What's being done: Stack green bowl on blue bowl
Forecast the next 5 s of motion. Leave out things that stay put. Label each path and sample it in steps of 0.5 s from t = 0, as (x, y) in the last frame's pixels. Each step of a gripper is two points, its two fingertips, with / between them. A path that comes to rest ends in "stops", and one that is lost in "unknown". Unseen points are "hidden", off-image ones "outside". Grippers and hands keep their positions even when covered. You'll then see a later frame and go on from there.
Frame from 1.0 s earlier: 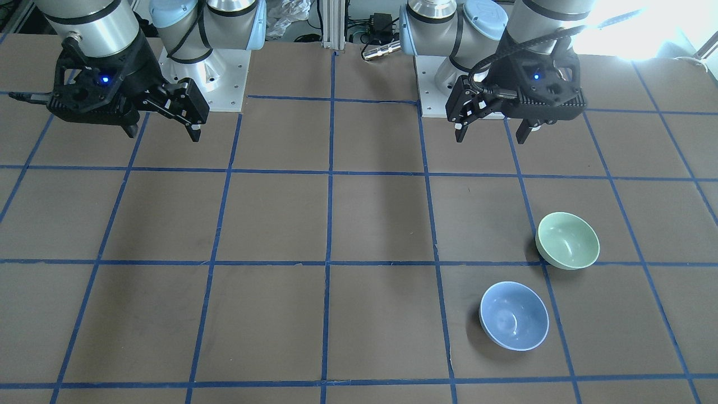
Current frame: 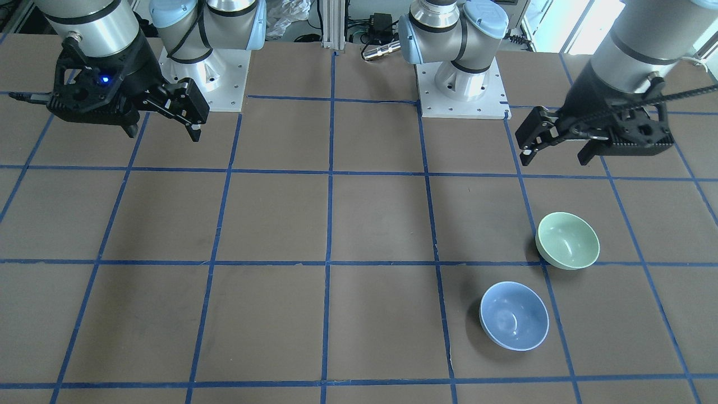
green bowl: (568, 240) (568, 240) (568, 240) (568, 240) (568, 240) (574, 240) (569, 250) (545, 270) (530, 292) (531, 309) (523, 311)
robot's left gripper: (589, 171)/(537, 171) (625, 204)/(580, 202) (634, 224)/(593, 221) (628, 240)/(590, 237) (607, 241)/(575, 238) (594, 241)/(590, 241) (619, 244)/(618, 244) (577, 267)/(575, 266) (561, 296)/(559, 296) (555, 307)/(553, 307) (548, 306)/(546, 306)

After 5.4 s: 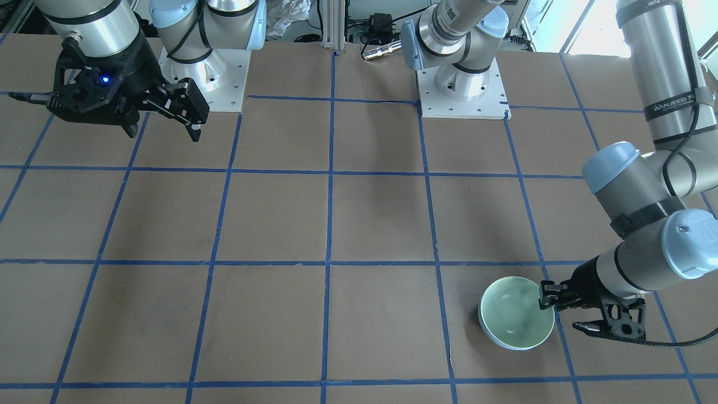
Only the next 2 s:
robot's left gripper: (555, 307)/(539, 305) (574, 298)/(534, 293) (566, 232)/(514, 225) (526, 161)/(470, 156) (518, 136)/(462, 132)

